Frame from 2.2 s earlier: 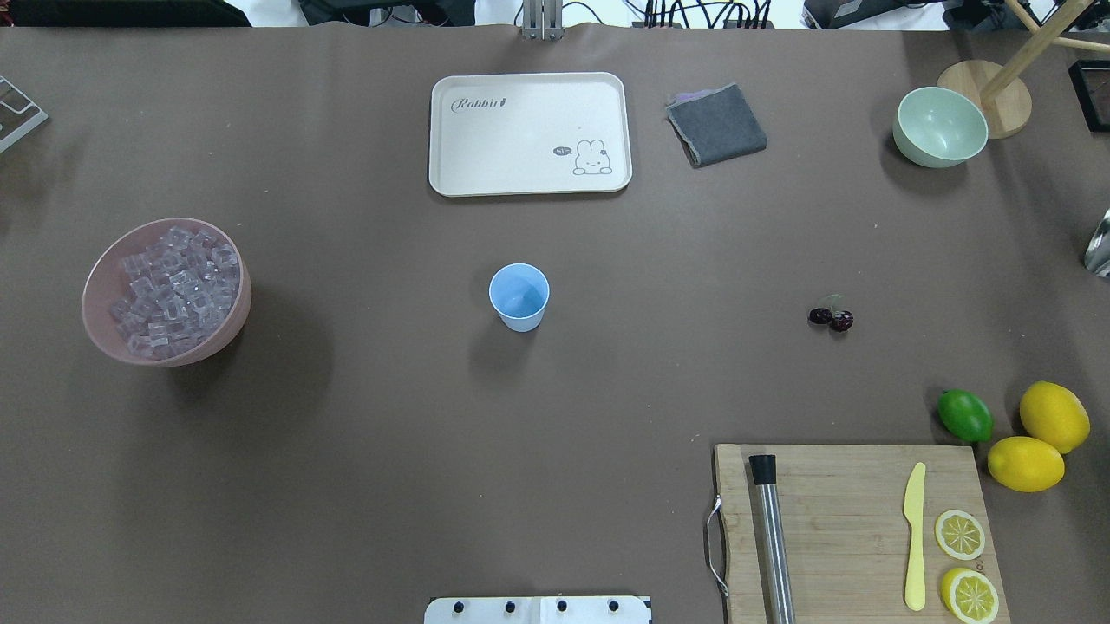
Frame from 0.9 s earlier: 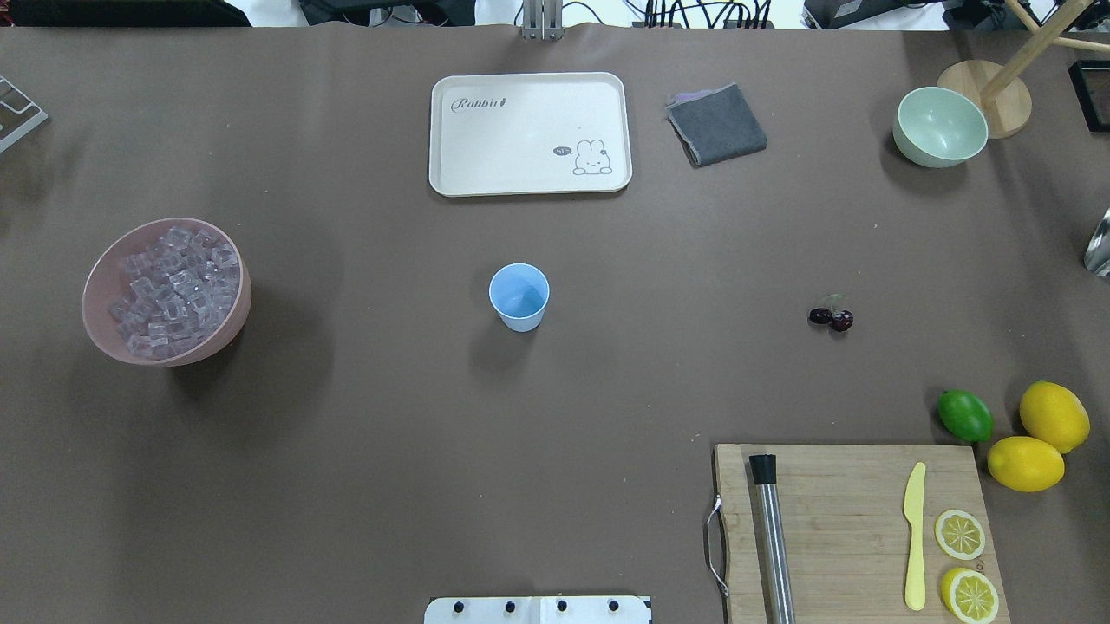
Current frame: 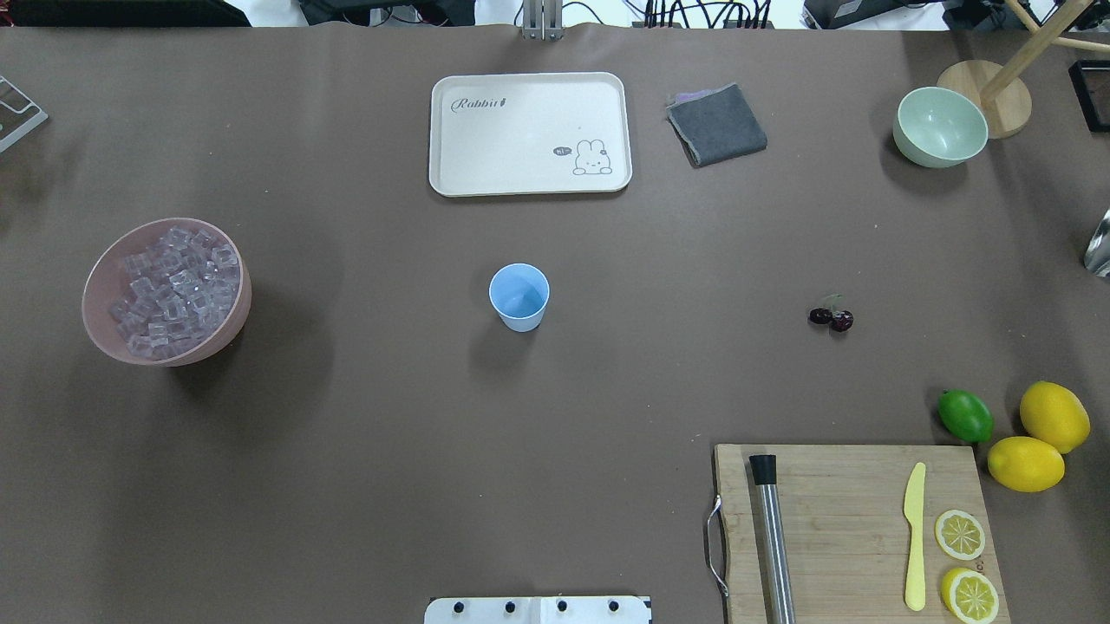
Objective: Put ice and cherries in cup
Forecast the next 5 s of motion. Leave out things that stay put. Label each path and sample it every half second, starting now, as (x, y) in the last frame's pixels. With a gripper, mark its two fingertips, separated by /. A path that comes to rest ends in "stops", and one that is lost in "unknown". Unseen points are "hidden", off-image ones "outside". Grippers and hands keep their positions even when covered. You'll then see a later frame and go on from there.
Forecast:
robot's left gripper: outside outside/(2, 213) (50, 240)/(121, 229) (80, 261)/(150, 245) (98, 269)/(165, 251) (114, 265)/(180, 243) (119, 272)/(187, 250) (135, 297)/(203, 278) (141, 296)/(207, 280) (146, 287)/(201, 277) (141, 284)/(194, 276)

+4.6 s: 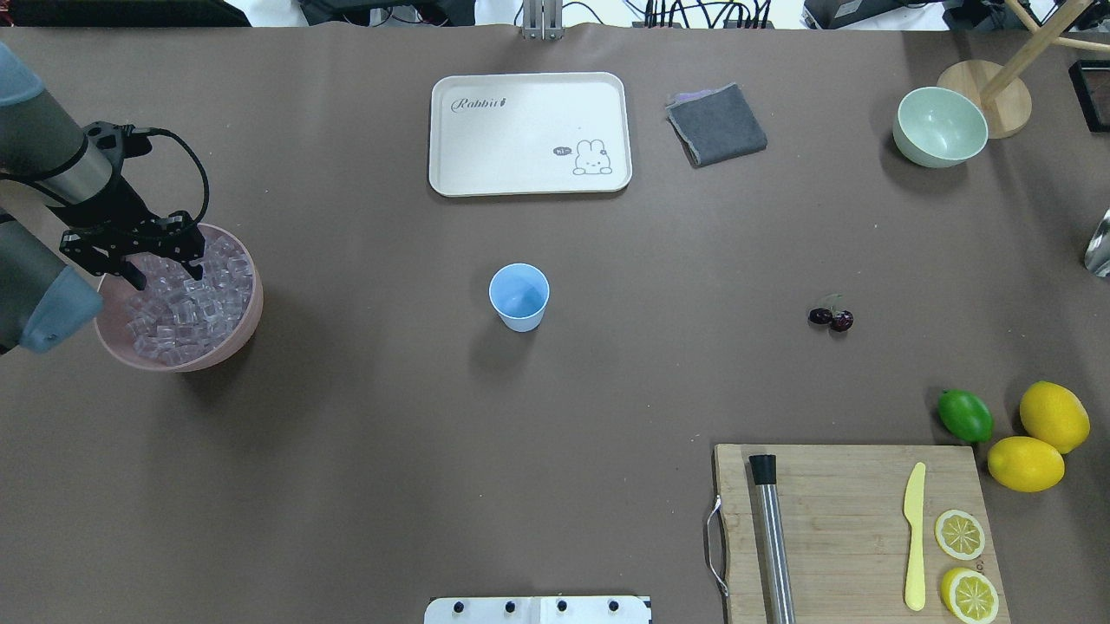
clear ice cube: (170, 284) (170, 284) (171, 283) (174, 278) (184, 268) (241, 257) (340, 262) (439, 265) (482, 266) (513, 267) (518, 287)
robot's left gripper: (145, 285)/(198, 276) (140, 285)/(194, 278) (150, 287)/(191, 281) (164, 285)/(181, 283) (168, 280)/(185, 277) (218, 253)/(236, 249) (339, 264)/(356, 258) (435, 270)/(449, 261) (478, 254)/(492, 244) (505, 269)/(518, 259) (505, 269)/(518, 259)

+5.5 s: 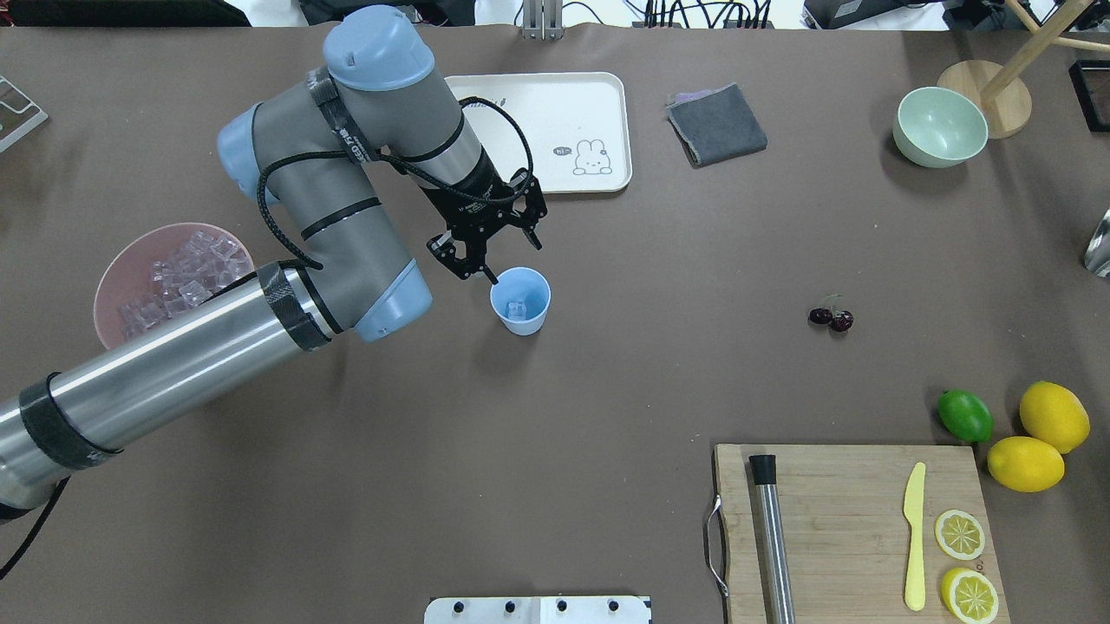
pink bowl of ice: (179, 296) (179, 296) (179, 296) (179, 296) (179, 296) (179, 296) (179, 296) (179, 297) (182, 315) stops
clear ice cube: hidden hidden hidden (161, 338) (161, 338) (161, 338) (161, 338) (161, 340) (167, 357) stops
robot's left gripper: (497, 276)/(530, 250) (462, 283)/(517, 244) (339, 252)/(402, 222) (199, 226)/(274, 216) (158, 273)/(233, 280) (141, 300)/(212, 315) (129, 312)/(193, 329) (129, 321)/(191, 338) (154, 346)/(212, 367) (151, 355)/(206, 380) (143, 354)/(188, 376)

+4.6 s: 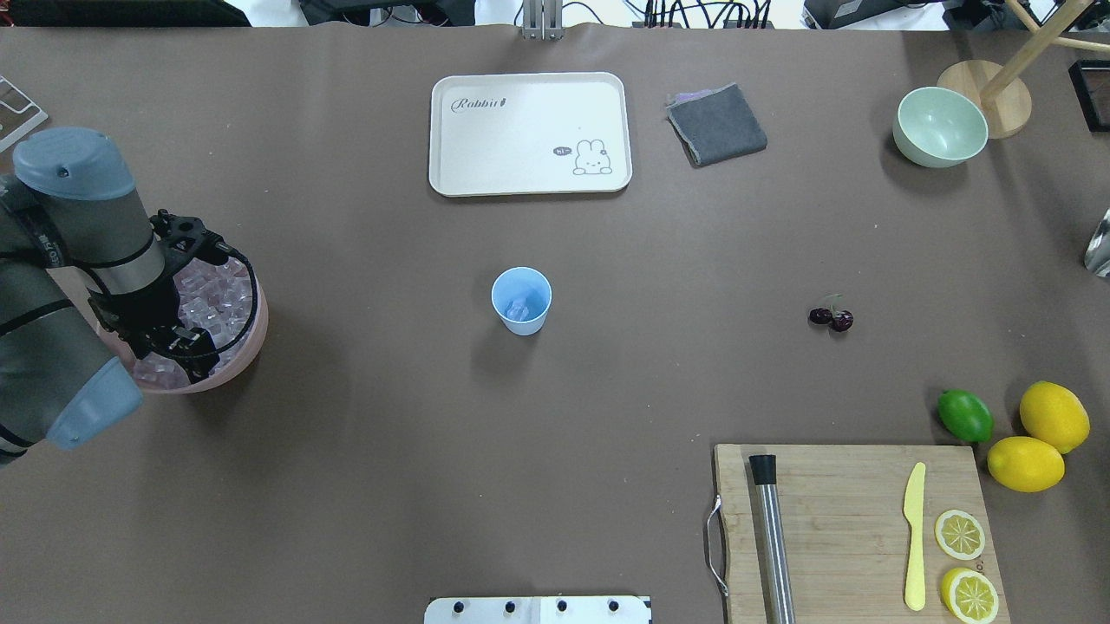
clear ice cube: (165, 364) (161, 364) (160, 364) (160, 364) (159, 359) (162, 328) (177, 274) (229, 248) (330, 256) (415, 271) (479, 278)
robot's left gripper: (148, 355)/(201, 380) (143, 354)/(186, 376) (142, 353)/(184, 375) (154, 360)/(176, 372) (154, 359)/(174, 369) (154, 329)/(174, 339) (163, 273)/(185, 281) (219, 251)/(243, 252) (324, 262)/(347, 257) (414, 282)/(435, 273) (476, 291)/(497, 279)

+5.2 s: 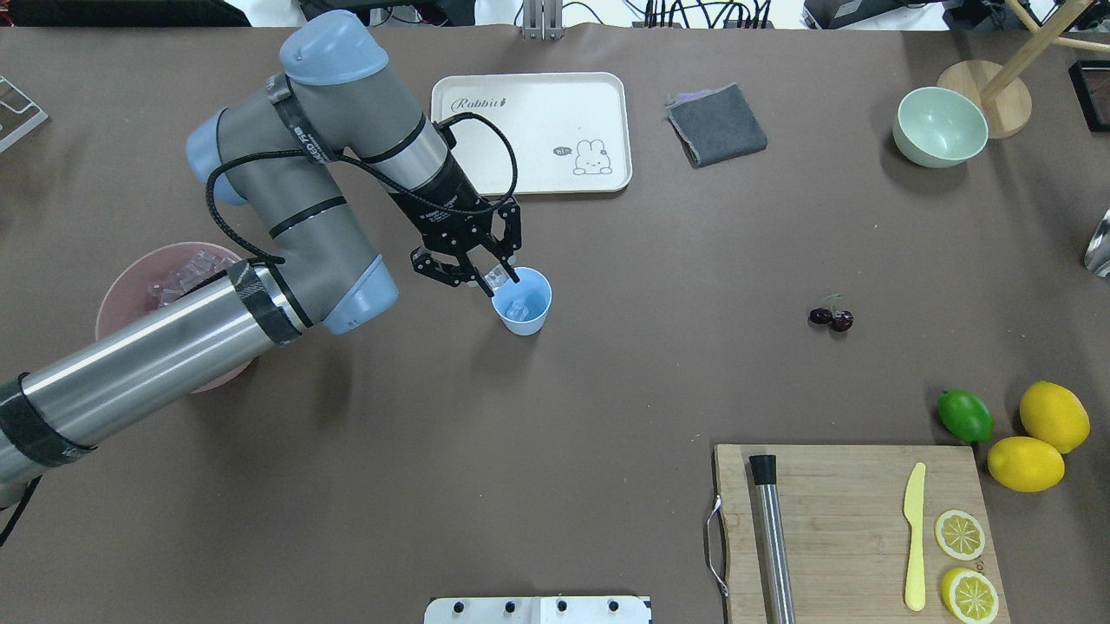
clear ice cube: (498, 279) (514, 273) (525, 303) stops
robot's left gripper: (491, 291)/(512, 279) (510, 285)/(530, 273) (509, 290)/(539, 271) (488, 296)/(547, 259) (408, 251)/(465, 214) (289, 203)/(354, 178) (151, 230)/(227, 238) (109, 262)/(180, 279) (139, 275)/(206, 288) (144, 277)/(211, 288) (146, 282)/(211, 292)

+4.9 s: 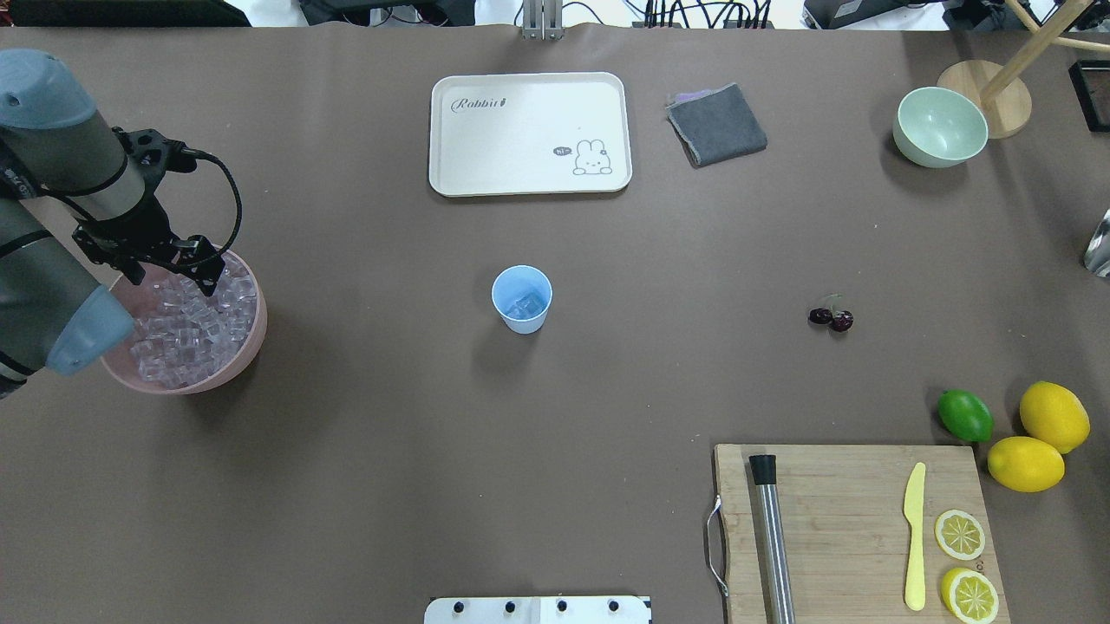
robot's left gripper: (144, 280)/(210, 291) (156, 284)/(221, 291) (157, 285)/(221, 291) (159, 284)/(223, 290) (161, 284)/(225, 288) (163, 286)/(227, 291) (172, 290)/(232, 294) (191, 296)/(236, 298) (208, 298)/(231, 299) (216, 297)/(217, 297) (213, 305)/(214, 305)

